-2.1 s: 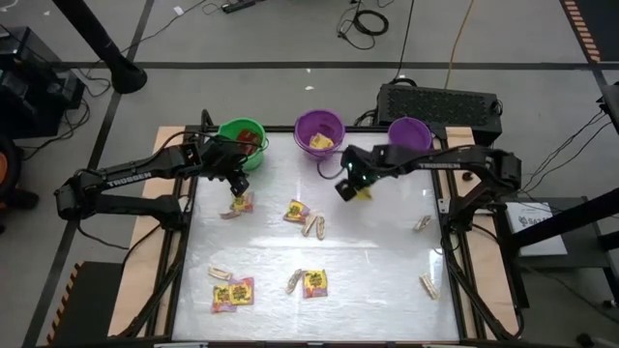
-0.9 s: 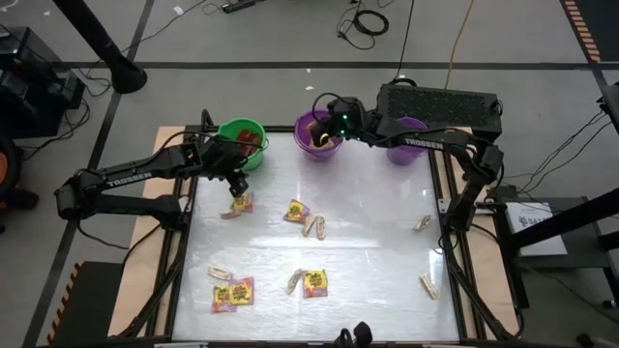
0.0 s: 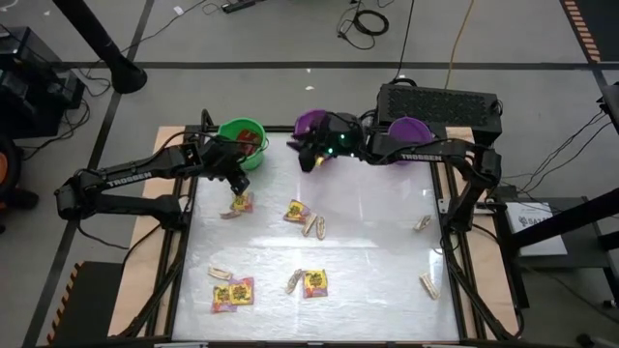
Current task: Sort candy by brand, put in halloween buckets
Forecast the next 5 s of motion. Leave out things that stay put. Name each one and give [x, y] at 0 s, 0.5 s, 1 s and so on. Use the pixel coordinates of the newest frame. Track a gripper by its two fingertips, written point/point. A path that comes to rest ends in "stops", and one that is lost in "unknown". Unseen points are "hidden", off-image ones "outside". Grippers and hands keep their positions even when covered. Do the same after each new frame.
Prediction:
yellow candy packet: [242, 291] [242, 291] [242, 291] [243, 290] [244, 290] [266, 252] [298, 194] [316, 137] [318, 138] stops
robot's left gripper: [241, 168]/[247, 175] [236, 180]/[242, 187] [239, 189]/[243, 198] [241, 195]/[244, 205] [241, 195]/[244, 205] [241, 201]/[244, 211] [247, 206]/[251, 216] [252, 204]/[258, 212] [252, 202]/[258, 209] [231, 189]/[239, 195] [224, 180]/[231, 184]
robot's right gripper: [286, 144]/[290, 138] [259, 201]/[260, 192] [240, 277]/[239, 265] [238, 287]/[236, 271] [251, 287]/[250, 277] [271, 247]/[271, 247] [312, 164]/[312, 164] [328, 122]/[329, 120] [307, 130]/[312, 122] [273, 197]/[274, 188] [242, 210]/[245, 200]

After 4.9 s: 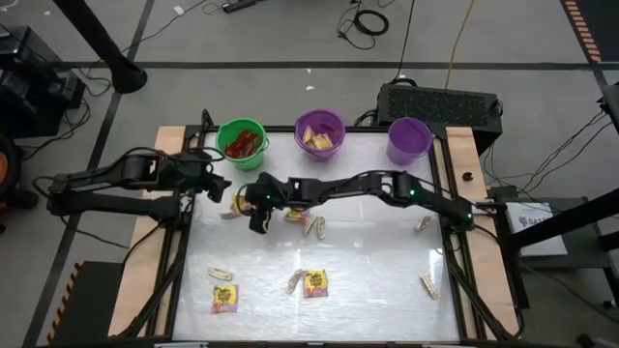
yellow candy packet: [243, 202] [244, 202] [249, 203] [261, 186] [296, 139] [306, 139] [316, 139] [326, 138] stops
robot's left gripper: [224, 179]/[231, 183] [228, 181]/[236, 187] [231, 183]/[239, 189] [230, 176]/[238, 183] [230, 176]/[238, 183] [231, 179]/[239, 185] [232, 181]/[240, 188] [227, 189]/[233, 198] [241, 192]/[246, 203] [243, 197]/[247, 207] [245, 197]/[248, 207]
robot's right gripper: [243, 210]/[245, 200] [246, 209]/[249, 200] [261, 216]/[262, 214] [268, 194]/[268, 194] [306, 142]/[306, 142] [321, 126]/[323, 124] [300, 155]/[303, 149] [297, 257]/[297, 249] [305, 292]/[306, 283] [317, 278]/[319, 271] [322, 281]/[323, 277]

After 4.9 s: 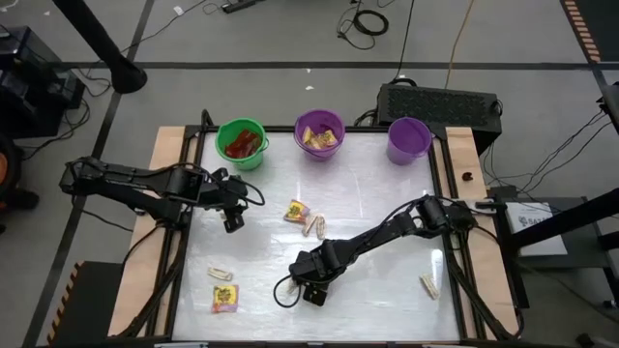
yellow candy packet: hidden hidden [289, 173] [303, 145] [314, 132] [317, 135] stops
yellow candy packet: [224, 299] [224, 299] [224, 299] [224, 299] [224, 299] [224, 299] [224, 299] [224, 299] [225, 298] [227, 297] [236, 292]
robot's left gripper: [244, 197]/[248, 207] [245, 194]/[250, 204] [245, 196]/[250, 205] [246, 194]/[253, 202] [245, 194]/[253, 200] [245, 190]/[250, 199] [234, 187]/[236, 199] stops
robot's right gripper: [321, 281]/[323, 275] [317, 264]/[317, 263] [299, 203]/[299, 203] [302, 134]/[302, 134] [321, 124]/[322, 123] [307, 133]/[312, 129] [268, 215]/[271, 210] [230, 285]/[229, 278] [227, 291]/[226, 284] [238, 291]/[237, 284] [251, 285]/[251, 285]

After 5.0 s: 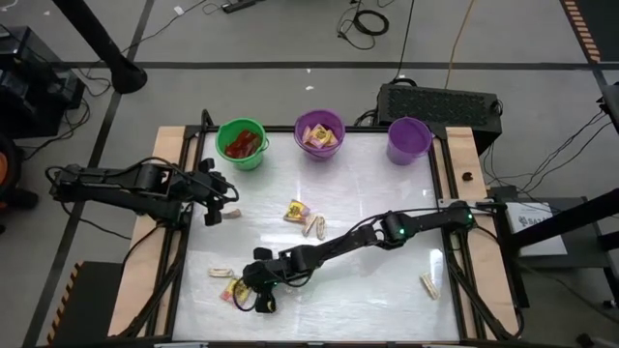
yellow candy packet: [236, 292] [247, 279] [247, 279] [250, 280] [261, 256] [279, 198] [305, 149] [319, 134] stops
robot's left gripper: [234, 187]/[236, 199] [234, 188]/[236, 200] [234, 188]/[236, 200] [234, 188]/[236, 200] [234, 188]/[236, 199] [233, 191]/[237, 202] [232, 203]/[237, 212] [243, 202]/[247, 211] [244, 204]/[246, 214] [243, 207]/[244, 218] [249, 212]/[249, 223]
robot's right gripper: [251, 285]/[251, 285] [255, 275]/[255, 272] [255, 282]/[260, 267] [268, 277]/[268, 276] [273, 253]/[273, 253] [291, 193]/[291, 193] [313, 140]/[313, 140] [328, 122]/[329, 121] [309, 141]/[313, 138] [287, 202]/[291, 197] [296, 208]/[305, 202]

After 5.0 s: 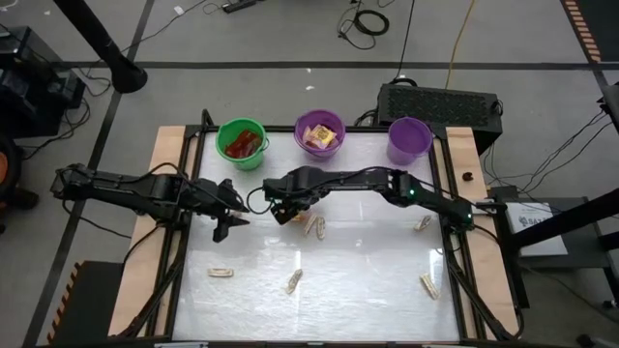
yellow candy packet: [297, 211] [298, 212] [301, 211] [309, 166] [318, 147] [328, 134] stops
robot's left gripper: [249, 212]/[249, 223] [249, 212]/[249, 222] [249, 207]/[251, 216] [249, 205]/[251, 214] [249, 205]/[251, 214] [249, 212]/[249, 222] [249, 218]/[247, 229] [265, 221]/[264, 232] [312, 213]/[317, 222] [310, 216]/[317, 223] [313, 224]/[314, 225]
robot's right gripper: [296, 208]/[305, 202] [299, 210]/[309, 202] [302, 208]/[303, 207] [306, 170]/[306, 170] [325, 122]/[325, 122] [319, 116]/[327, 115] [283, 168]/[291, 165] [317, 212]/[324, 206] [338, 190]/[339, 180] [375, 170]/[378, 161] [386, 178]/[392, 173]

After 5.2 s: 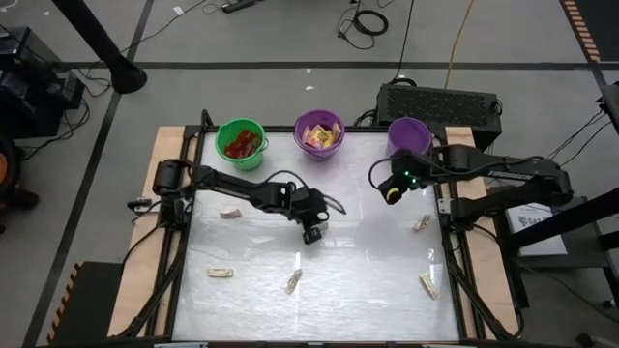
robot's left gripper: [318, 221]/[318, 221] [335, 199]/[335, 199] [332, 193]/[332, 193] [332, 192]/[332, 193] [332, 192]/[332, 192] [332, 192]/[331, 192] [331, 185]/[329, 198] [302, 159]/[305, 177] [297, 166]/[299, 184] [296, 169]/[299, 186] [285, 167]/[289, 184]
robot's right gripper: [388, 184]/[394, 180] [368, 197]/[372, 191] [342, 183]/[344, 173] [339, 200]/[337, 190] [336, 197]/[335, 186] [335, 196]/[334, 192] [338, 195]/[338, 195] [393, 138]/[393, 138] [419, 132]/[419, 132] [412, 137]/[412, 137] [412, 138]/[414, 137]

